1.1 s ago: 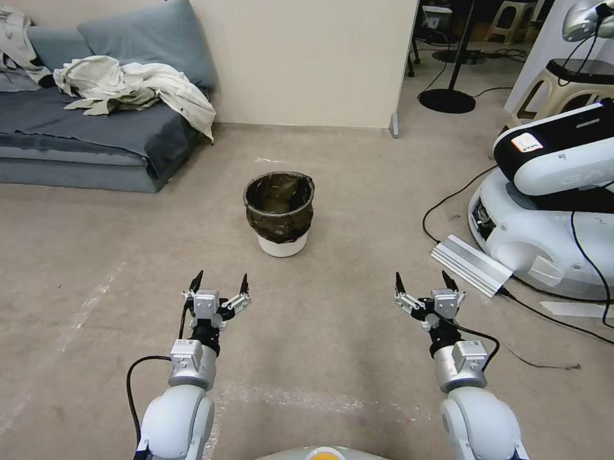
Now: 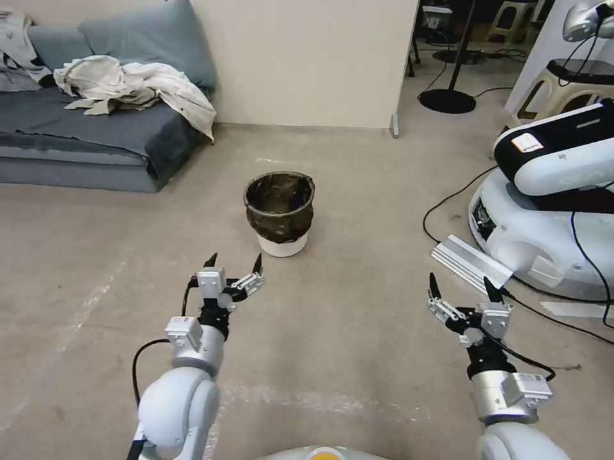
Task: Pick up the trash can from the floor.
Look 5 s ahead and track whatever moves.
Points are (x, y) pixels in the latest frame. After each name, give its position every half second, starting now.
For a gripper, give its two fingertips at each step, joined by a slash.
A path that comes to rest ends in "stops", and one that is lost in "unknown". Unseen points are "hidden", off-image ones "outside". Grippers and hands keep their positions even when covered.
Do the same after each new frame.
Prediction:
trash can with dark liner: (280, 213) (280, 213) (288, 213) (306, 212) (307, 217) (309, 235) (308, 257) (308, 282) (309, 292) stops
robot's left gripper: (218, 252)/(262, 252) (208, 253)/(253, 252) (206, 257)/(252, 255) (206, 258)/(252, 255) (205, 257)/(251, 254) (207, 254)/(252, 252) (208, 253)/(253, 251) (209, 252)/(253, 250) (212, 252)/(256, 250) (235, 247)/(275, 244) (254, 257)/(291, 257)
robot's right gripper: (486, 277)/(434, 273) (488, 265)/(437, 261) (485, 263)/(434, 261) (483, 263)/(433, 261) (480, 263)/(431, 261) (478, 264)/(429, 262) (477, 264)/(428, 262) (477, 264)/(428, 262) (471, 265)/(422, 264) (468, 263)/(420, 262) (464, 261)/(417, 260)

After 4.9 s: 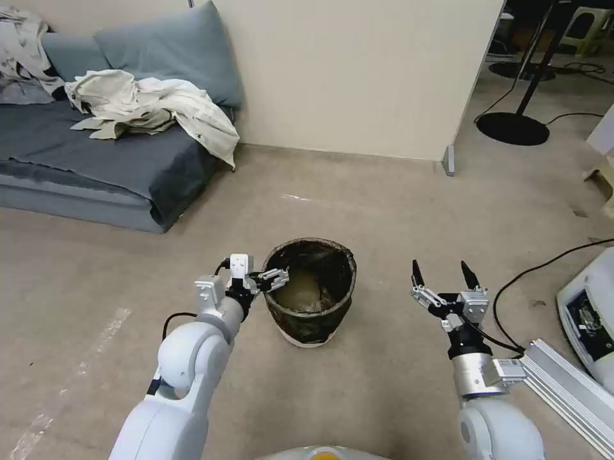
trash can with dark liner: (309, 292) (309, 292) (309, 292) (309, 292) (308, 292) (307, 292) (309, 299) (301, 290) (292, 270) (284, 258) (284, 260)
robot's left gripper: (253, 255)/(291, 255) (254, 257)/(290, 258) (260, 261)/(295, 262) (258, 265)/(292, 267) (256, 271)/(288, 273) (261, 274)/(286, 276) (268, 275)/(275, 276) (263, 270)/(264, 270) (249, 250)/(251, 250) (238, 240)/(240, 240) (238, 241)/(239, 241)

